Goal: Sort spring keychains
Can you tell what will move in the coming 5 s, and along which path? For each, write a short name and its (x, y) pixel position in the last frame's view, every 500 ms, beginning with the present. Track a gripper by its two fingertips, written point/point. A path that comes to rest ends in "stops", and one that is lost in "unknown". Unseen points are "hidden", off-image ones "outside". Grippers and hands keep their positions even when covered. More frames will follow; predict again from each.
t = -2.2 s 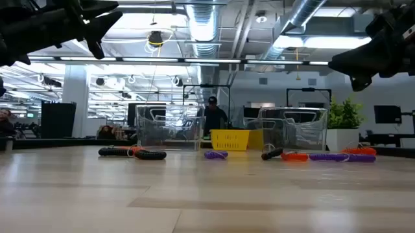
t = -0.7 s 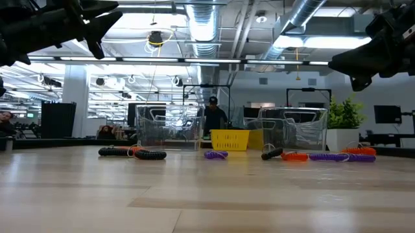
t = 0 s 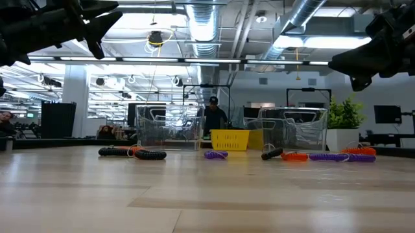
robot's left gripper: (122, 13)/(119, 6) (122, 13)/(119, 6) (122, 13)/(119, 6) (122, 13)/(119, 6) (122, 13)/(119, 6) (122, 13)/(119, 6) (125, 15)/(121, 8) outside (145, 5)/outside (178, 24)/(171, 16) (182, 30)/(176, 21)
robot's right gripper: (332, 62)/(329, 66) (332, 62)/(329, 67) (332, 62)/(329, 66) (332, 62)/(329, 66) (332, 62)/(329, 66) (332, 27)/(328, 33) (329, 32)/(325, 37) (321, 70)/(318, 72) (334, 97)/(331, 98) (355, 132)/(355, 132) (354, 134)/(353, 134)

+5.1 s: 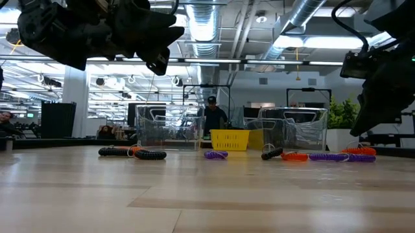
orange spring keychain: (359, 152) (358, 152) (358, 152) (350, 148) (313, 114) (302, 89) (288, 91) (261, 81) (242, 76) (226, 106) (227, 114)
robot's left gripper: (183, 30)/(176, 22) (185, 34)/(179, 26) (185, 34)/(179, 26) (185, 34)/(179, 26) (185, 34)/(179, 26) (185, 34)/(179, 26) (188, 38)/(183, 30) (188, 38)/(183, 31) (188, 39)/(184, 32) stops
robot's right gripper: (354, 134)/(353, 134) (357, 142)/(355, 141) (355, 148)/(354, 148) (347, 137)/(347, 137) (311, 102)/(311, 102) (296, 76)/(296, 76) (283, 76)/(283, 76) (259, 67)/(259, 67) (240, 65)/(240, 65) (219, 97)/(219, 97) (222, 103)/(223, 104)

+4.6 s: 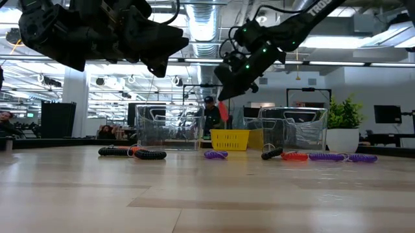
orange spring keychain: (294, 157) (294, 157) (294, 157) (294, 157) (294, 157) (294, 157) (294, 157) (295, 157) (296, 156) (288, 150) (276, 142)
robot's right gripper: (218, 100)/(219, 100) (223, 103)/(223, 103) (223, 106)/(226, 106) (237, 85)/(239, 86) (274, 83)/(273, 85) (305, 107)/(301, 108) (307, 143)/(303, 142) (294, 154)/(290, 152) (290, 155)/(288, 153) (280, 143)/(280, 143) (274, 119)/(274, 119)

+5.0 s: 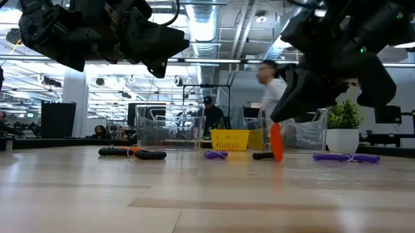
orange spring keychain: (276, 142) (246, 98) (228, 82) (226, 88) (227, 98) (226, 105) (227, 108) (228, 109) (228, 110) (229, 110) hidden
robot's right gripper: (274, 119)/(274, 119) (249, 83)/(249, 83) (222, 66)/(222, 66) (223, 76)/(223, 76) (223, 85)/(223, 85) (222, 92)/(222, 92) (223, 95)/(223, 95) stops

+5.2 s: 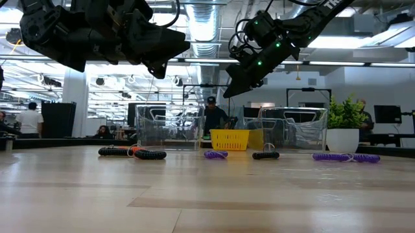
robot's left gripper: (189, 45)/(185, 39) (189, 45)/(185, 39) (189, 45)/(185, 39) (189, 45)/(185, 39) (190, 47)/(186, 41) (190, 36)/(187, 30) (168, 110)/(166, 106) (134, 138)/(132, 135) (138, 133)/(138, 132) (136, 147)/(136, 147) (137, 143)/(135, 145)
robot's right gripper: (224, 97)/(225, 97) (218, 85)/(219, 85) (232, 88)/(232, 88) (264, 92)/(260, 92) (304, 85)/(301, 86) (304, 103)/(302, 103) stops

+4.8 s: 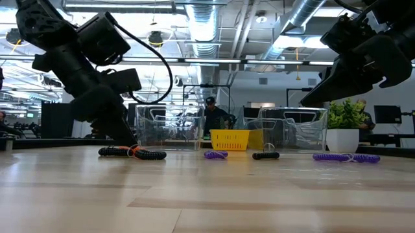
orange spring keychain: (130, 151) (130, 151) (130, 151) (130, 151) (130, 151) (131, 153) (131, 153) (136, 145) (144, 127) (162, 92) (169, 60)
robot's left gripper: (136, 146)/(135, 147) (139, 142)/(137, 144) (139, 142)/(138, 143) (139, 141)/(139, 143) (140, 141)/(140, 143) (136, 152)/(136, 155) (136, 156)/(136, 158) (140, 150)/(140, 151) (150, 129)/(150, 129) (174, 77)/(174, 75) (180, 34)/(179, 31)
robot's right gripper: (304, 103)/(302, 103) (304, 103)/(302, 103) (304, 103)/(302, 103) (304, 103)/(302, 103) (304, 103)/(302, 103) (304, 103)/(302, 103) (304, 103)/(302, 103) (304, 103)/(302, 103) (304, 103)/(302, 103) (298, 89)/(296, 91) (292, 59)/(289, 62)

